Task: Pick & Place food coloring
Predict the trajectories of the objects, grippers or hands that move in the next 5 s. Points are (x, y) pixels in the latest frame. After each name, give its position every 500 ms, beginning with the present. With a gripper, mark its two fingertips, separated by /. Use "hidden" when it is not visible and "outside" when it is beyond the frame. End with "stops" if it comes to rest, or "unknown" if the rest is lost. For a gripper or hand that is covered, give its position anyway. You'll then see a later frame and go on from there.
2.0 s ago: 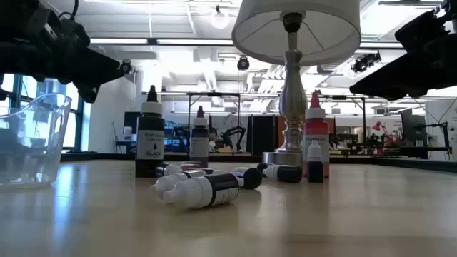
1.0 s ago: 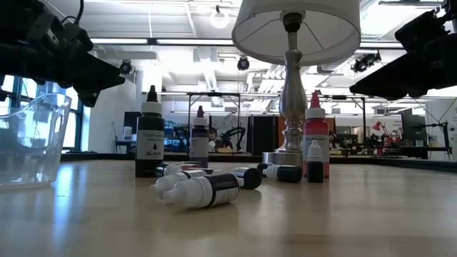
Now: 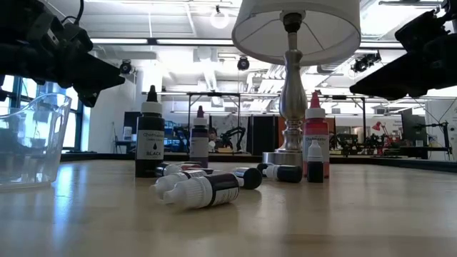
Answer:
robot's left gripper: (123, 74)/(119, 66) (123, 74)/(119, 66) (123, 74)/(119, 66) (123, 73)/(119, 66) (127, 74)/(125, 67) (124, 67)/(120, 58) (112, 57)/(104, 46) (114, 58)/(106, 49) (125, 46)/(120, 38) (127, 32)/(122, 25) (127, 32)/(123, 25)
robot's right gripper: (356, 86)/(350, 89) (356, 86)/(350, 89) (356, 86)/(350, 89) (356, 86)/(350, 89) (356, 86)/(350, 89) (356, 86)/(349, 87) (354, 72)/(348, 76) (350, 55)/(346, 67) (347, 73)/(343, 84) (317, 88)/(313, 96) (304, 123)/(303, 124)

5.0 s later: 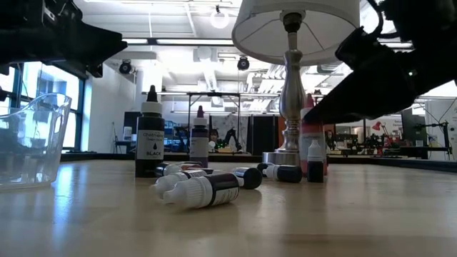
red food coloring bottle: (313, 140) (311, 140) (287, 87) (212, 43) (79, 2) (51, 64) (35, 107) (15, 149) (11, 158) stops
black food coloring bottle: (150, 136) (150, 136) (150, 136) (150, 136) (150, 136) (153, 136) (163, 136) stops
robot's left gripper: (127, 32)/(123, 25) (128, 34)/(124, 26) (128, 34)/(124, 26) (124, 6)/outside outside outside outside outside outside outside (98, 15)/(91, 1)
robot's right gripper: (304, 123)/(303, 124) (301, 128)/(300, 131) (278, 67)/(274, 75) (197, 11)/(201, 25) outside (17, 40)/(43, 54) (23, 77)/(52, 88) (17, 48)/(50, 63) outside/(49, 22) outside (266, 96)/(270, 97)

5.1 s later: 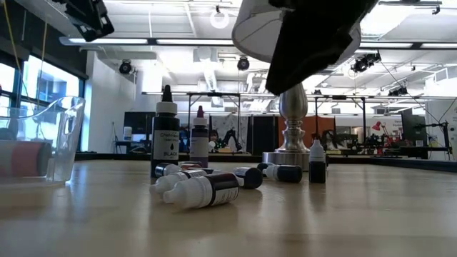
red food coloring bottle: (11, 158) (11, 158) (11, 158) (11, 158) (13, 158) (14, 145) (5, 92) (2, 101) (5, 105) (6, 113) (6, 129)
black food coloring bottle: (166, 136) (166, 136) (166, 136) (166, 136) (166, 136) (166, 136) (166, 136) (168, 136) (179, 136) (187, 136) (191, 137)
robot's left gripper: (96, 12)/outside outside outside outside outside outside outside outside outside outside outside
robot's right gripper: (267, 88)/(272, 91) (262, 50)/(255, 60) (261, 42)/(248, 52) (261, 43)/(249, 53) (260, 42)/(249, 55) (260, 43)/(248, 56) (260, 43)/(249, 55) (265, 37)/(251, 52) stops

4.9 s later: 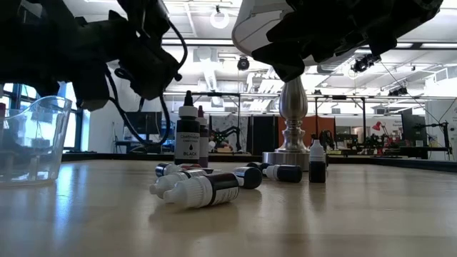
red food coloring bottle: (1, 128) (26, 129) (30, 133) (30, 133) (29, 133) (53, 132) (63, 132) stops
black food coloring bottle: (187, 136) (206, 137) stops
clear plastic bin: (26, 143) (26, 143) (26, 143) (26, 143) (27, 143) (36, 145) stops
robot's left gripper: outside (25, 81)/(18, 74) (17, 58)/(8, 50) (2, 67)/(0, 66) outside (25, 137)/(25, 137) (40, 139)/(40, 139) (71, 67)/(71, 67) (103, 21)/(103, 21) (164, 41)/(165, 38) (200, 94)/(202, 93)
robot's right gripper: (265, 38)/(252, 54) (265, 38)/(252, 54) (265, 38)/(252, 55) (266, 40)/(253, 56) (264, 36)/(250, 50) (264, 36)/(250, 50) (264, 36)/(250, 50) (253, 42)/(245, 54) (243, 60)/(238, 73) (245, 72)/(241, 85) (250, 78)/(245, 91)

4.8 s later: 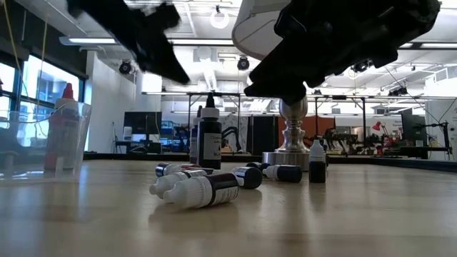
red food coloring bottle: (64, 132) (64, 132) (64, 132) (64, 132) (64, 132) (73, 132) (79, 132) hidden hidden hidden hidden
purple food coloring bottle: (199, 141) (199, 141) (166, 102) (134, 63) (89, 67) (65, 102) (69, 124) (73, 130) stops
clear plastic bin: (38, 145) (38, 145) (38, 145) (38, 145) (38, 145) (46, 145) (50, 145) stops
robot's left gripper: (190, 75)/(192, 73) (207, 106)/(209, 105) (208, 106)/(209, 105) (180, 34)/(180, 32) (88, 4)/(86, 1) (87, 46)/(84, 44) (85, 60)/(83, 59) (103, 79)/(100, 78) (108, 74)/(104, 73) (125, 10)/(122, 6) outside
robot's right gripper: (249, 78)/(245, 91) (251, 80)/(246, 93) (251, 81)/(246, 93) (251, 81)/(246, 93) (251, 81)/(246, 93) (249, 76)/(243, 87) (249, 75)/(243, 85) (248, 74)/(242, 84) (248, 72)/(242, 83) (235, 74)/(236, 84) (198, 100)/(207, 106)

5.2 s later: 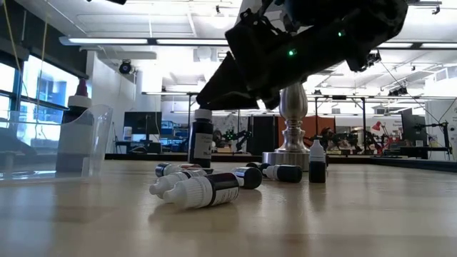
black food coloring bottle: (201, 137) (201, 138) (201, 138) (198, 137) (185, 122) (151, 73) (113, 41) (92, 79) (93, 119) (102, 130) (104, 131)
clear plastic bin: (50, 145) (50, 145) (50, 145) (50, 145) (50, 145) (50, 145) (50, 145) (50, 145) (56, 145) (60, 146) (61, 146)
robot's right gripper: (199, 100)/(209, 106) (198, 95)/(209, 101) (196, 97)/(207, 104) (193, 108)/(203, 113) (194, 103)/(196, 104) (152, 22)/(154, 24) outside (92, 24)/(95, 27) (94, 75)/(98, 76) (105, 91)/(114, 93) (95, 83)/(111, 88)

